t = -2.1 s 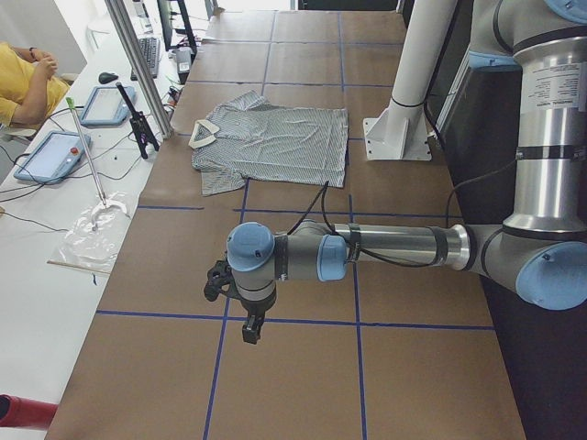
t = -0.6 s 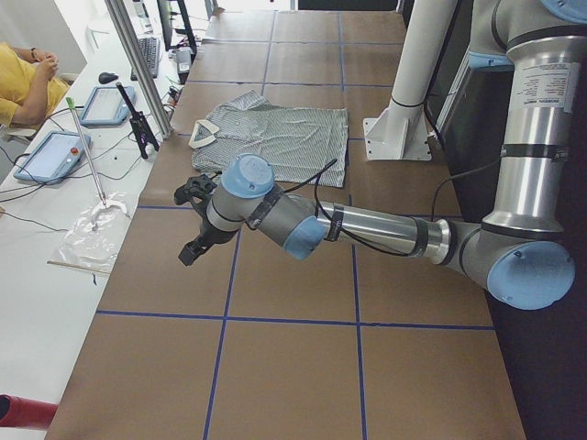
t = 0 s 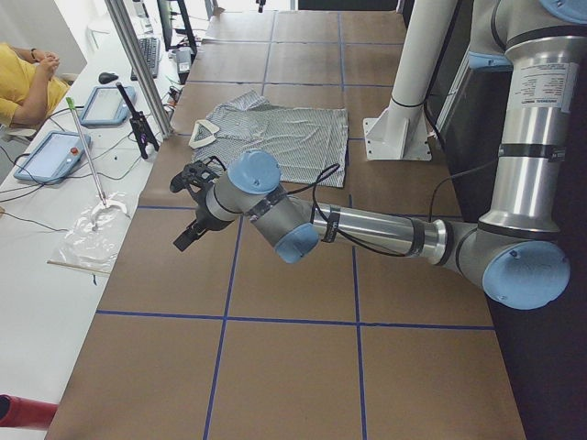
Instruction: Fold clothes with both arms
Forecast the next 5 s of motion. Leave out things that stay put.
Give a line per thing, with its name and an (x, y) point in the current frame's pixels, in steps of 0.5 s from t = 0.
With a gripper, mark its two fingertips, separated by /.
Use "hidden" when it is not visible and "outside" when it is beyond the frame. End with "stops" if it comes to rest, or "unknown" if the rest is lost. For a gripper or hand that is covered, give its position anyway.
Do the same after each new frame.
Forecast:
robot's right gripper: (253, 27)/(252, 18) (243, 62)/(245, 56) (247, 81)/(248, 77) (249, 89)/(250, 84) (250, 93)/(251, 88) (250, 94)/(252, 89) (251, 93)/(251, 91) (249, 92)/(249, 92) (240, 99)/(240, 99) (234, 112)/(234, 112) (236, 119)/(237, 116)

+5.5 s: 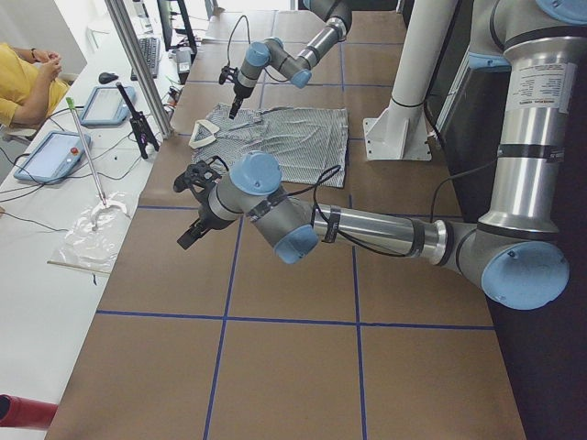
robot's left gripper: (186, 240)/(211, 219) (187, 231)/(208, 211) (190, 208)/(200, 190) (194, 196)/(199, 184) (201, 195)/(205, 184) (201, 194)/(204, 185) (201, 196)/(204, 187) (203, 196)/(207, 188) (205, 196)/(208, 189) (208, 191)/(208, 190) (209, 170)/(209, 170)
robot's right gripper: (229, 116)/(234, 104) (222, 92)/(226, 81) (232, 53)/(232, 45) (245, 29)/(243, 22) stops

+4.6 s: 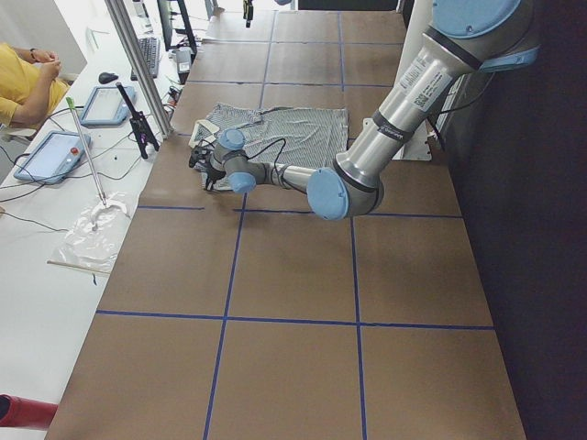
robot's left gripper: (208, 190)/(208, 190) (210, 168)/(210, 167) (226, 147)/(226, 146) (231, 146)/(231, 142) (236, 138)/(241, 123) (251, 146)/(257, 130) (286, 161)/(290, 142) (324, 173)/(323, 158) (339, 182)/(337, 172) (340, 187)/(338, 178) (341, 188)/(339, 179)
robot's right gripper: (247, 28)/(245, 20) (247, 28)/(245, 20) (247, 28)/(245, 20) (247, 28)/(244, 20) (246, 30)/(245, 23) (266, 57)/(268, 50) (313, 90)/(316, 82) (339, 100)/(342, 93) stops

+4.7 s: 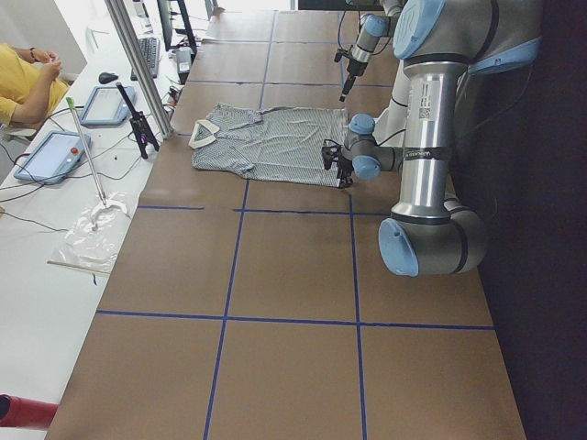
robot's left gripper: (340, 188)/(339, 178) (341, 188)/(339, 179) (340, 183)/(340, 183) (340, 184)/(340, 183) (341, 188)/(340, 180) (341, 188)/(340, 181) (341, 186)/(340, 184) (340, 184)/(340, 184) (340, 178)/(340, 178) (343, 171)/(343, 171) (344, 171)/(344, 171)
robot's right gripper: (340, 101)/(344, 94) (340, 100)/(343, 93) (340, 100)/(343, 93) (341, 101)/(344, 93) (341, 101)/(344, 93) (340, 101)/(343, 93) (340, 101)/(343, 93) (340, 101)/(344, 93) (340, 101)/(344, 93) (342, 108)/(345, 101) (343, 113)/(346, 108)

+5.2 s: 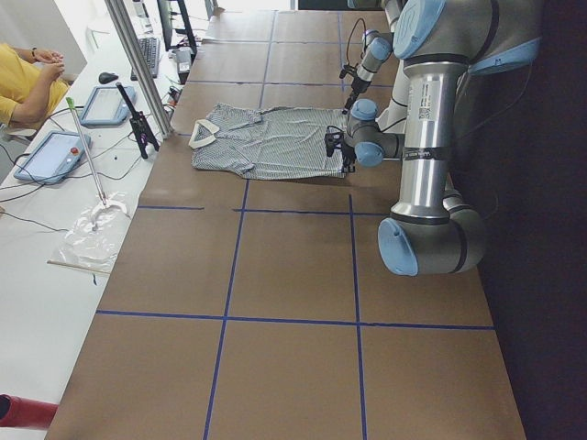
striped polo shirt: (272, 141) (272, 141) (273, 141) (282, 139) (291, 136) (299, 134) (283, 141) (275, 143) (271, 145) stops
robot's left gripper: (344, 172)/(344, 172) (344, 172)/(344, 172) (344, 171)/(344, 171) (345, 168)/(345, 168) (363, 137)/(363, 137) (359, 119)/(359, 119) (295, 125)/(295, 125) (249, 141)/(249, 141) (233, 156)/(233, 156) (236, 167)/(236, 167) (244, 171)/(248, 160)
robot's right gripper: (343, 114)/(346, 108) (343, 113)/(346, 109) (343, 113)/(345, 110) (341, 105)/(341, 105) (352, 69)/(352, 69) (351, 59)/(351, 59) (315, 60)/(315, 60) (274, 75)/(274, 75) (251, 92)/(251, 92) (249, 98)/(249, 98) (246, 97)/(249, 90)

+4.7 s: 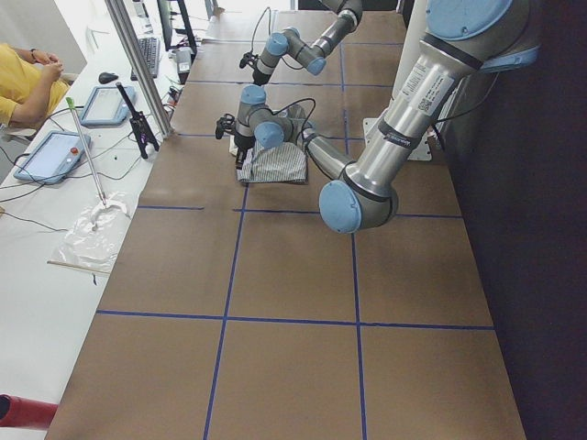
striped polo shirt: (271, 145) (271, 145) (271, 145) (270, 145) (270, 145) (270, 146) (257, 155) (241, 168) (235, 173) stops
robot's left gripper: (240, 170)/(241, 166) (248, 173)/(255, 158) (285, 184)/(288, 167) (300, 185)/(301, 174) (304, 182)/(304, 175) (304, 178)/(304, 178) (269, 196)/(269, 196) (206, 202)/(206, 202) (178, 206)/(178, 205) (167, 211)/(177, 195) (169, 210)/(181, 193)
robot's right gripper: (249, 99)/(250, 97) (245, 92)/(248, 82) (248, 87)/(250, 75) (248, 87)/(250, 75) (248, 87)/(250, 75) (248, 87)/(251, 75) (248, 87)/(251, 75) (248, 86)/(251, 75) (249, 87)/(252, 76) (244, 103)/(250, 94) (238, 130)/(246, 125)

